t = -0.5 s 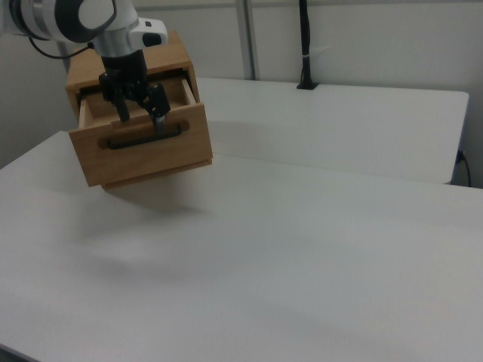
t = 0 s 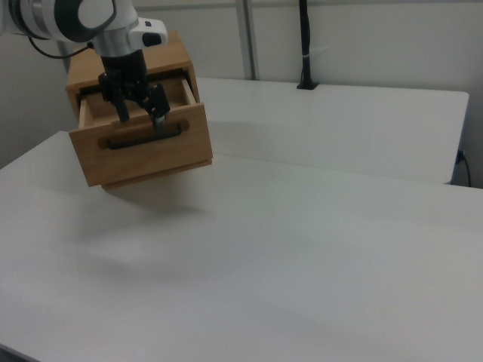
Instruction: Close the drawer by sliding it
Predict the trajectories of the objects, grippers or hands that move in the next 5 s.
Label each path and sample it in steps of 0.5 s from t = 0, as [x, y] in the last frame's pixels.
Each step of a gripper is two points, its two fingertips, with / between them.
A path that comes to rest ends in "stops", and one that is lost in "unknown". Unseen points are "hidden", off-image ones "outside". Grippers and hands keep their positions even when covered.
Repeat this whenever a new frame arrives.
wooden drawer with black handle: [140, 132] [140, 132] [140, 132] [140, 132] [140, 132] [139, 129] [139, 123] [138, 119] [137, 114] [136, 109] [136, 106]
gripper: [159, 131]/[128, 121] [165, 137]/[128, 133] [170, 140]/[135, 143] [146, 152]/[139, 153] [148, 151]/[147, 151] [151, 141]/[151, 141] [150, 133]/[150, 133] [150, 134]/[150, 134] [151, 129]/[151, 129] [145, 120]/[144, 120] [147, 111]/[147, 111]

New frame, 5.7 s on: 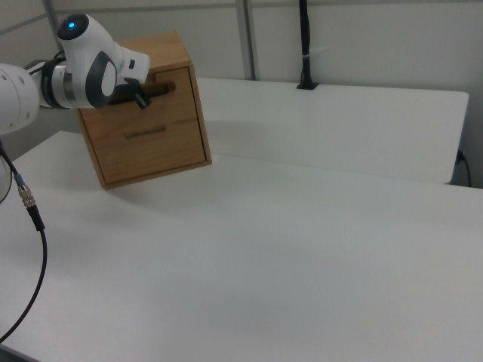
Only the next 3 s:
gripper: [148, 104]/[148, 104] [149, 103]/[149, 103] [151, 113]/[151, 113] [130, 118]/[130, 118] [122, 132]/[121, 131] [155, 133]/[138, 129] [164, 125]/[134, 116]

